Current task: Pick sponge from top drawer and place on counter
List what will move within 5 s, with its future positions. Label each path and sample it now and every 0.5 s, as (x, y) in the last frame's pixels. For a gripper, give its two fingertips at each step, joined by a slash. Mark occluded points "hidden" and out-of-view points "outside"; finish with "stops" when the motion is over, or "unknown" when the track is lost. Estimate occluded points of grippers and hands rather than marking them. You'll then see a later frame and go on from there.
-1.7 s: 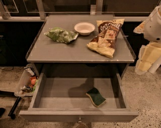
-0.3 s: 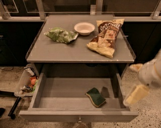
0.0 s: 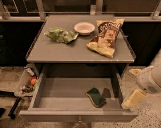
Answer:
robot gripper: (123, 106)/(130, 71) (116, 108)/(124, 75) (106, 106)/(114, 77) (98, 104)/(106, 79) (97, 102)/(107, 77) (96, 99)/(106, 75) (95, 100)/(107, 76) (94, 101)/(107, 78) (92, 101)/(107, 80) (90, 102)/(106, 81) (88, 105)/(104, 84)

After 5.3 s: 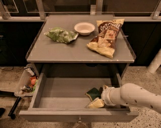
green and yellow sponge: (96, 97) (96, 97) (96, 96) (97, 94) (95, 90) (88, 81) (86, 78) (84, 70) (84, 67) (84, 65) (84, 64)
robot gripper: (87, 107)/(103, 86) (89, 104)/(100, 88) (90, 101)/(98, 90) (92, 98)/(100, 88) (90, 94)/(97, 83) (84, 86)/(91, 72) (81, 83)/(88, 69) (81, 75)/(86, 62) (81, 71)/(86, 59) (81, 70)/(85, 58) (81, 68)/(85, 56)

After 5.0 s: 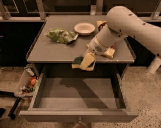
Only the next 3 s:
green and yellow sponge: (84, 64) (82, 56) (80, 48) (80, 46) (79, 45) (79, 48) (80, 51)
robot gripper: (81, 68)/(85, 56) (80, 61)/(84, 49) (78, 52)/(81, 41) (77, 50)/(81, 40) (77, 49)/(80, 39) (76, 52)/(80, 38) (76, 55)/(80, 33)

